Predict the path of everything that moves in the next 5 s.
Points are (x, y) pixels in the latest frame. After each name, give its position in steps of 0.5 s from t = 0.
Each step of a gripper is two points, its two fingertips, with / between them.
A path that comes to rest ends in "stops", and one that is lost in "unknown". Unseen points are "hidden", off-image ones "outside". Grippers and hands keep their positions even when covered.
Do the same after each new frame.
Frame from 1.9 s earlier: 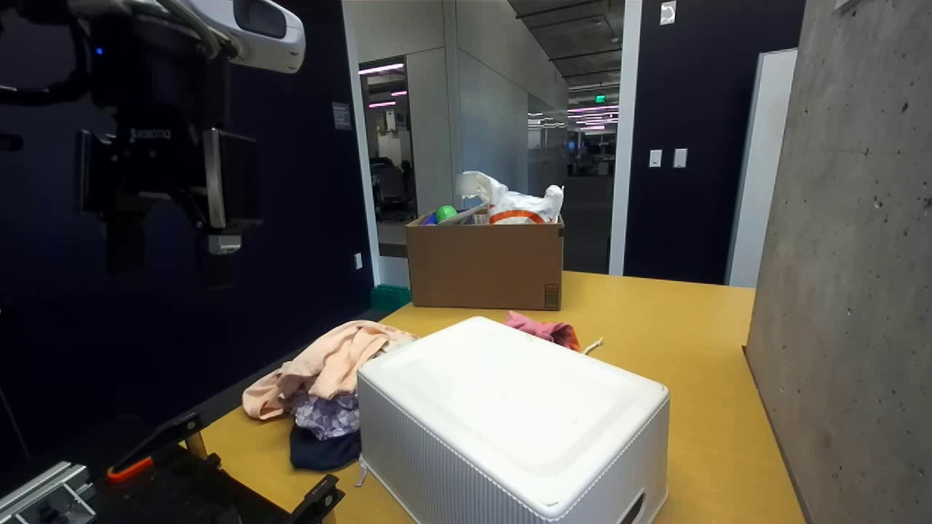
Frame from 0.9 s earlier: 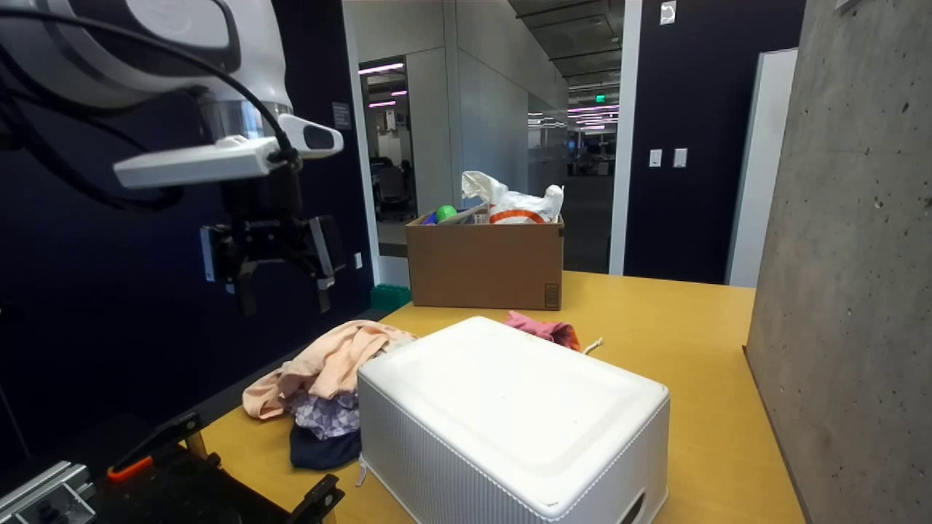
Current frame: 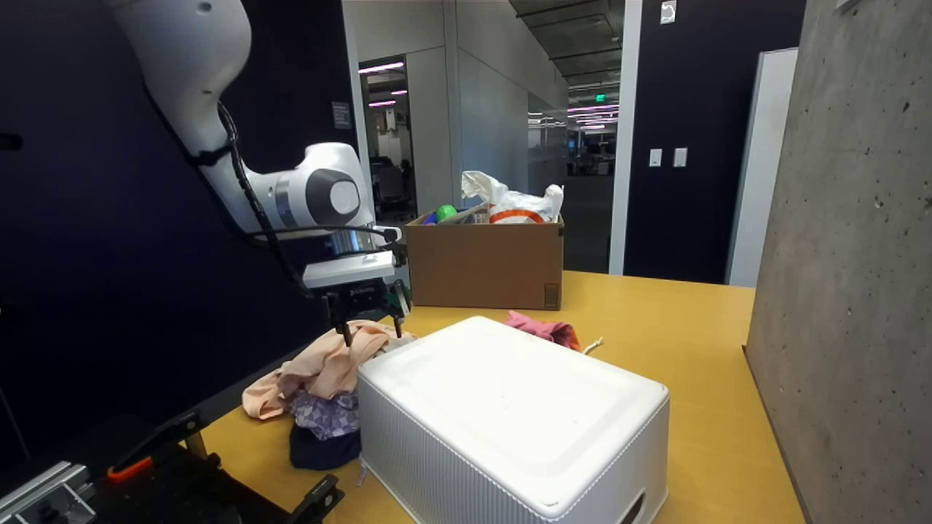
peach printed T-shirt: (329, 365) (329, 368) (356, 340) (386, 309) (415, 278) (441, 292) (459, 319) (483, 378) stops
gripper: (398, 335)/(352, 343) (379, 350)/(347, 357) (375, 345)/(367, 347) (385, 299)/(382, 300) (428, 214)/(424, 215) (444, 182)/(440, 184) (467, 246)/(463, 247) (507, 316)/(482, 321) (519, 301)/(464, 311) (456, 306)/(408, 315) (437, 337)/(392, 339)

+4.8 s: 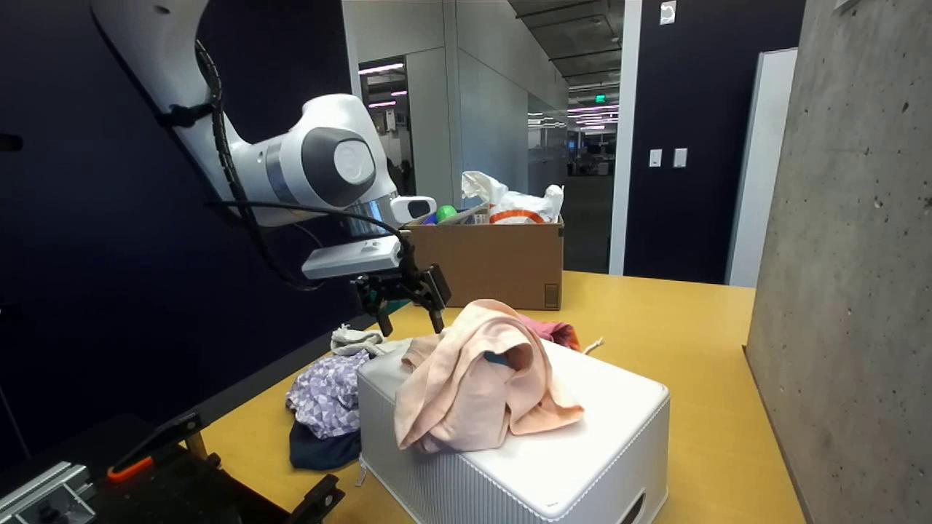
peach printed T-shirt: (482, 383) (482, 383) (482, 383) (480, 378) (478, 370) (573, 349) (641, 341) (643, 335) (633, 310) (624, 285) (706, 272)
gripper: (439, 330)/(391, 334) (437, 342)/(406, 342) (436, 353)/(434, 352) (445, 317)/(444, 317) (482, 236)/(481, 236) (609, 176)/(607, 177) (718, 130)/(716, 131) (813, 61)/(810, 63) (650, 113)/(648, 114) (615, 68)/(614, 69) outside

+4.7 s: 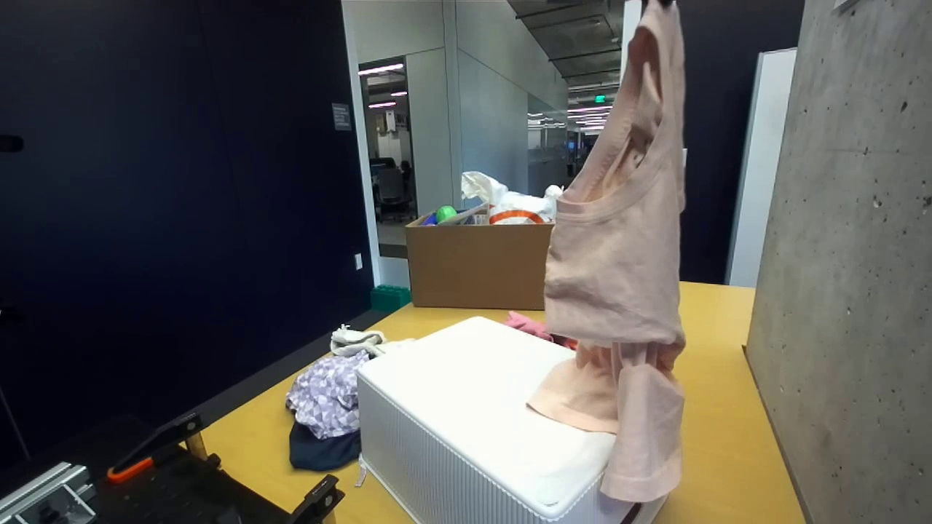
peach printed T-shirt: (619, 274) (783, 270) (727, 308) (624, 349) (555, 361) (553, 371) stops
gripper: outside outside outside (567, 124)/(566, 125) (436, 165)/(433, 167) (448, 183)/(424, 199) (455, 240)/(404, 258) (454, 299)/(398, 313) (465, 334)/(412, 347) (463, 338)/(426, 349) (453, 346)/(445, 349)

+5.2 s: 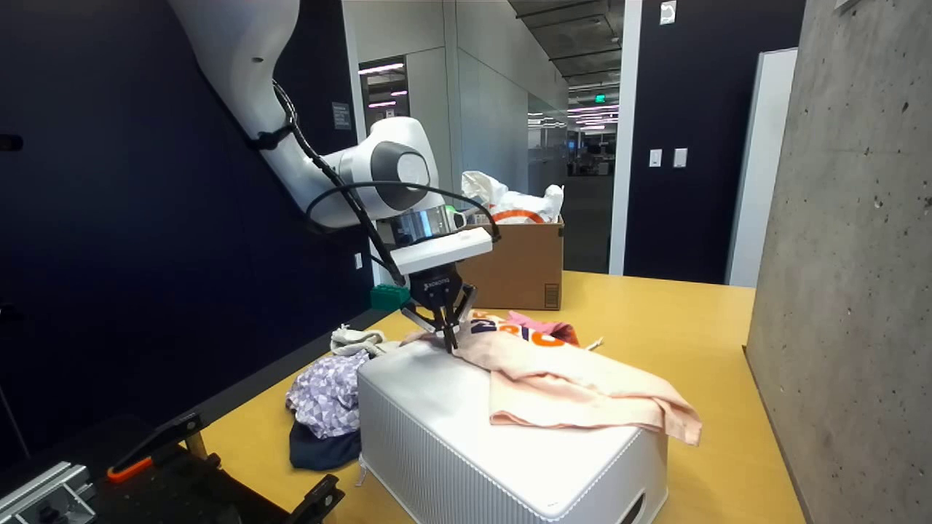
peach printed T-shirt: (556, 376) (544, 368) (532, 360) (506, 368) (500, 376) stops
gripper: (453, 348)/(452, 348) (461, 306)/(460, 307) (443, 271)/(441, 271) (377, 304)/(376, 304) (391, 311)/(389, 311) (403, 346)/(396, 342) (436, 300)/(395, 291) (420, 310)/(355, 317) (470, 348)/(413, 358) (493, 372)/(441, 378) (510, 355)/(459, 358)

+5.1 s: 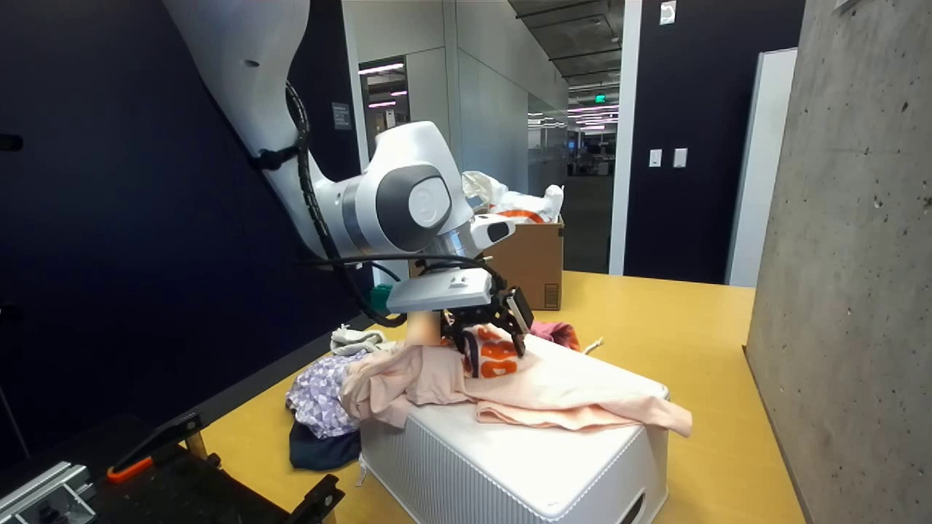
peach printed T-shirt: (502, 380) (509, 379) (516, 379) (523, 379) stops
gripper: (519, 352)/(467, 355) (542, 343)/(490, 346) (565, 340)/(512, 345) (567, 329)/(515, 335) (490, 312)/(438, 316) (449, 330)/(393, 334) (466, 323)/(408, 323) (476, 327)/(419, 325) (496, 347)/(436, 344) (495, 364)/(455, 362) (471, 364)/(466, 364)

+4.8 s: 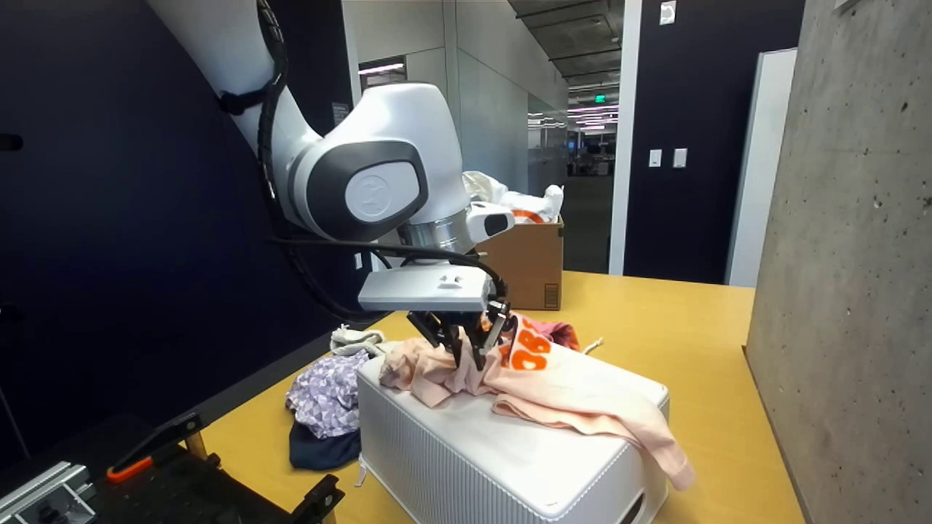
peach printed T-shirt: (530, 381) (523, 380) (492, 379) (470, 381) stops
gripper: (481, 366)/(462, 365) (454, 358)/(451, 358) (402, 333)/(399, 333) (391, 324)/(387, 323) (411, 323)/(374, 318) (500, 355)/(425, 342) (584, 384)/(494, 384) (592, 393)/(514, 404) (604, 390)/(525, 408) (573, 410)/(499, 426) (580, 427)/(502, 444)

